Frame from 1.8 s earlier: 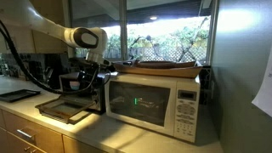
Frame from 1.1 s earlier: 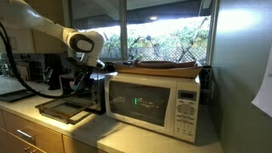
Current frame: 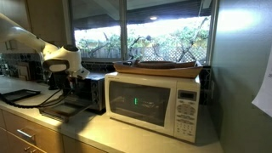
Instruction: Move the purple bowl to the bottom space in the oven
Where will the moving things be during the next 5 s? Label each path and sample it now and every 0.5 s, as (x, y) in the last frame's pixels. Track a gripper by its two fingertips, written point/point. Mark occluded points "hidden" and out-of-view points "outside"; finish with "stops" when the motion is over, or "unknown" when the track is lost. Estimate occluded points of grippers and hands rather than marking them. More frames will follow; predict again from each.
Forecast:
gripper: (77, 94)/(75, 86) (77, 93)/(74, 84) (78, 89)/(74, 81) (77, 89)/(72, 81) (77, 90)/(73, 81) (79, 91)/(75, 82) (78, 87)/(76, 82) (79, 84)/(79, 84) (80, 84)/(80, 84) (80, 84)/(80, 84) (78, 82)/(78, 82)

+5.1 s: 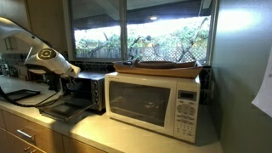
gripper: (78, 82)/(78, 82) (77, 82)/(77, 82) (76, 81)/(76, 81) (74, 77)/(74, 77) (74, 77)/(74, 75) (70, 84)/(69, 76) (69, 87)/(68, 78) (70, 85)/(68, 77) (70, 85)/(67, 78) (71, 86)/(68, 80) (72, 86)/(70, 80)

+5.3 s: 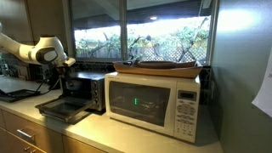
purple bowl: (74, 85) (73, 85) (72, 84) (72, 83) (72, 83) (69, 82) (61, 84) (53, 86) (52, 87) (57, 87) (57, 89)
gripper: (72, 86)/(70, 81) (74, 87)/(72, 83) (75, 83)/(75, 83) (76, 83)/(75, 82) (75, 82)/(75, 82) (73, 83)/(73, 83) (68, 83)/(68, 83) (62, 85)/(62, 84) (58, 89)/(58, 89) (65, 89)/(64, 89) (64, 91)/(63, 91)

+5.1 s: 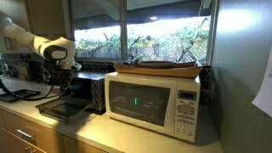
purple bowl: (57, 89) (60, 92) (63, 94) (73, 96) (78, 96) (80, 96) stops
gripper: (62, 91)/(62, 91) (63, 94)/(62, 94) (68, 97)/(67, 97) (75, 98)/(75, 98) (79, 99)/(79, 98) (81, 98)/(81, 98) (83, 98)/(83, 97) (81, 101)/(81, 96) (77, 99)/(76, 92) (70, 102)/(68, 95) (71, 103)/(68, 96)

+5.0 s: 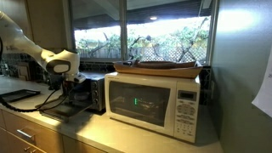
gripper: (71, 103)/(68, 96) (74, 101)/(72, 98) (77, 99)/(77, 99) (78, 97)/(78, 97) (78, 100)/(76, 97) (76, 101)/(73, 94) (74, 101)/(70, 93) (70, 109)/(67, 99) (72, 112)/(67, 101) (73, 115)/(68, 103) (73, 117)/(68, 105)

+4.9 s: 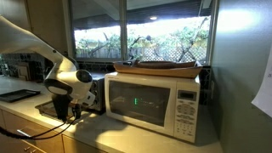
glass toaster oven door: (65, 107) (65, 107) (65, 105) (65, 99) (68, 94) (72, 91) (75, 91) stops
gripper: (73, 117)/(68, 105) (73, 118)/(69, 106) (70, 117)/(67, 104) (67, 106)/(64, 92) (71, 96)/(68, 83) (76, 88)/(73, 76) (81, 84)/(77, 72) (84, 82)/(81, 70) (83, 85)/(79, 73) (75, 87)/(70, 75) (61, 83)/(56, 72)

